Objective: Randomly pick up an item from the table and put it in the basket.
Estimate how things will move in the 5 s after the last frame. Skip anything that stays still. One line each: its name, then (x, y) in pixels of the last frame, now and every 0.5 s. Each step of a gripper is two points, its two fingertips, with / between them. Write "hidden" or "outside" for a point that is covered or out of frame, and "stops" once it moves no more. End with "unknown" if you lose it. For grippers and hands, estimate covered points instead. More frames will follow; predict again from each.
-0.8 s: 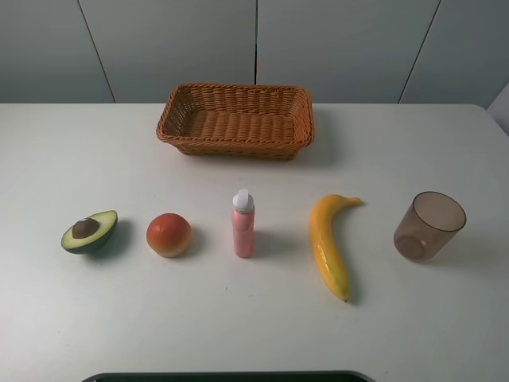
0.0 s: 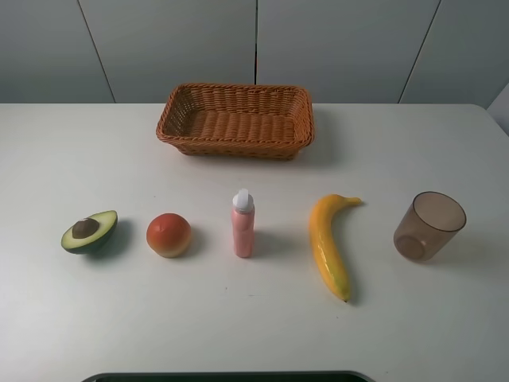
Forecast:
yellow banana: (327, 242) (327, 242) (327, 242) (327, 242) (327, 242) (327, 242) (326, 242) (323, 244) (325, 210) (335, 108) (304, 104)
black robot gripper: outside outside (360, 67)/(444, 71) (318, 123)/(398, 122) (291, 191)/(363, 186) (287, 234)/(352, 229) (288, 243)/(340, 238) (302, 243)/(326, 239) (304, 208)/(329, 204) (310, 107)/(331, 97) (281, 108)/(297, 97)

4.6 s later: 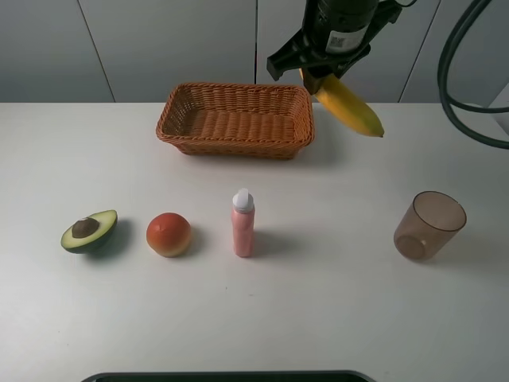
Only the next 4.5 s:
yellow banana: (336, 94) (299, 106) (263, 118) (232, 127) stops
black robot gripper: (311, 94)/(332, 83) (277, 110)/(292, 99) (243, 125)/(253, 115) (224, 127)/(231, 117) (264, 73)/(275, 61) (411, 154)/(411, 134) outside outside outside outside

